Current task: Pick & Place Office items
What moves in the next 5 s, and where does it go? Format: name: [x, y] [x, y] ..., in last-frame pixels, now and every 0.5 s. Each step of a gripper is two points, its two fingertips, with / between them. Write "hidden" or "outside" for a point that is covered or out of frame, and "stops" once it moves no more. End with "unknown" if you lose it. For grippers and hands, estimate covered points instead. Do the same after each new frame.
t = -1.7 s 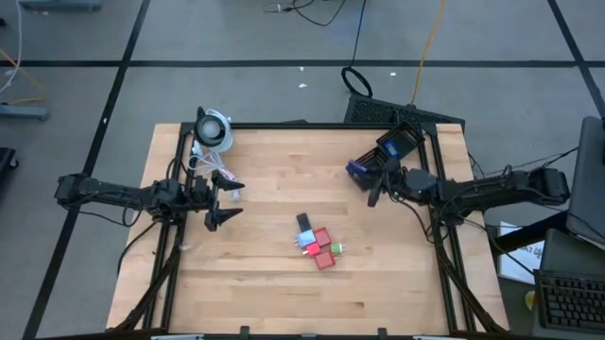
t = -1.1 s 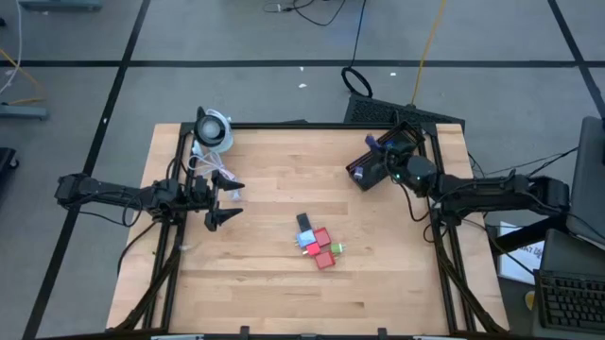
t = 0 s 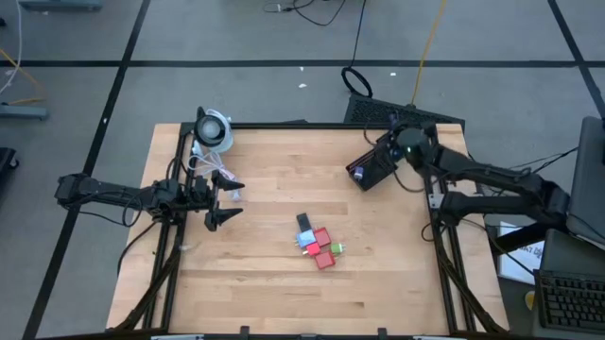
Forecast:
robot's right gripper: [393, 125]/[396, 123] [401, 135]/[404, 134] [400, 140]/[403, 138] [400, 138]/[404, 136] [399, 139]/[406, 136] [385, 144]/[393, 140] [358, 143]/[364, 139] [346, 161]/[351, 155] [344, 199]/[345, 192] [362, 208]/[359, 200] [366, 207]/[363, 199]

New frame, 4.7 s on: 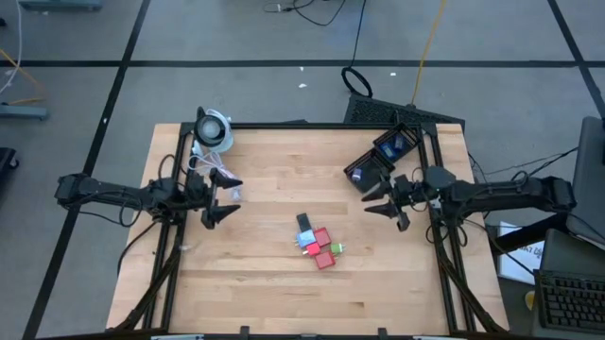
black USB stick: [303, 223] [303, 223] [303, 223] [303, 223] [293, 200] [288, 194] stops
robot's left gripper: [244, 183]/[241, 206] [248, 185]/[246, 200] [279, 193]/[286, 212] [301, 196]/[308, 217] [277, 178]/[294, 192] [281, 176]/[292, 196] [293, 180]/[291, 202] [288, 176]/[299, 193] [293, 180]/[294, 202] [290, 183]/[295, 202] [289, 193]/[297, 209]

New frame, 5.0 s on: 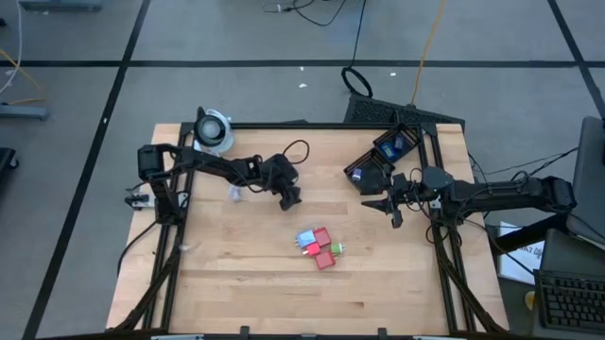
black USB stick: [291, 191] [291, 192] [291, 193] [291, 193] [293, 194] [295, 196] [296, 188] [312, 185] [321, 187] stops
robot's left gripper: [289, 193]/[297, 209] [290, 195]/[296, 210] [289, 189]/[290, 210] [283, 189]/[287, 209] [284, 194]/[287, 209] [289, 196]/[291, 205] [294, 185]/[295, 193] [309, 179]/[310, 188] [319, 179]/[320, 188] [324, 182]/[324, 191] [323, 183]/[323, 192]
robot's right gripper: [362, 201]/[361, 193] [362, 201]/[361, 193] [362, 202]/[361, 193] [362, 201]/[361, 193] [362, 201]/[361, 193] [362, 201]/[361, 193] [362, 202]/[360, 194] [349, 202]/[348, 194] [343, 191]/[343, 180] [333, 192]/[333, 181] [325, 194]/[325, 184]

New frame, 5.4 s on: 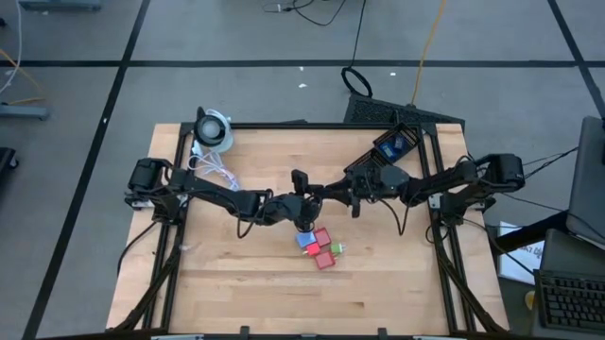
black USB stick: [317, 191] [322, 196] [327, 202] [329, 199] [335, 197] [336, 195] [336, 195] [336, 194] [348, 174] [367, 149] hidden
robot's left gripper: [323, 185]/[324, 194] [320, 192]/[321, 203] [303, 175]/[306, 189] [276, 176]/[277, 191] [248, 177]/[249, 189] [239, 184]/[240, 194] [239, 186]/[239, 198] stops
robot's right gripper: [324, 192]/[324, 188] [325, 194]/[325, 192] [329, 198]/[328, 196] [332, 195]/[331, 192] [339, 194]/[338, 191] [338, 194]/[338, 191] [338, 193]/[337, 190] [338, 193]/[337, 190] [341, 174]/[341, 172] [366, 148]/[369, 146] [391, 137]/[394, 136]

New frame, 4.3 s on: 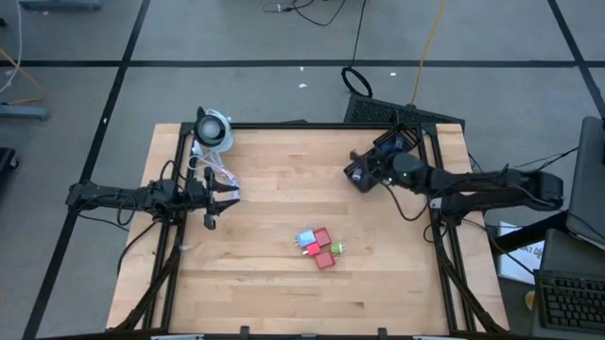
black USB stick: [357, 159] [376, 140] hidden hidden hidden hidden hidden [399, 142] stops
robot's right gripper: [357, 158]/[359, 156] [383, 136]/[386, 135] [397, 137]/[400, 136] [402, 137]/[406, 136] [399, 136]/[404, 134] [381, 140]/[389, 136] [336, 165]/[338, 157] [338, 244]/[332, 226] [338, 260]/[335, 243] [336, 254]/[334, 242] [334, 245]/[332, 238]

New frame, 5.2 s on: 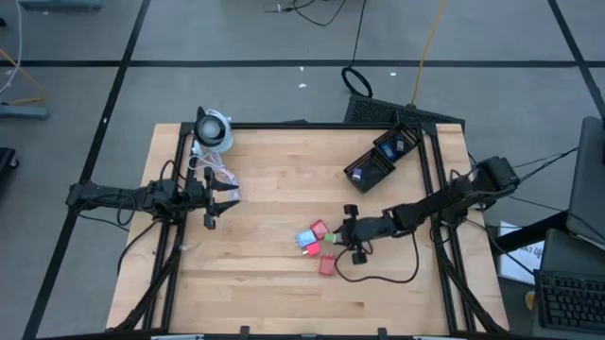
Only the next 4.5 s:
green charger plug: [331, 237] [338, 202] [356, 171] hidden hidden hidden hidden [370, 162] stops
robot's right gripper: [332, 241]/[331, 234] [340, 205]/[341, 198] [358, 168]/[361, 163] [372, 166]/[375, 161] [371, 171]/[375, 167] [368, 167]/[374, 159] [362, 161]/[368, 154] [355, 155]/[359, 148] [354, 208]/[349, 198] [376, 220]/[369, 211]

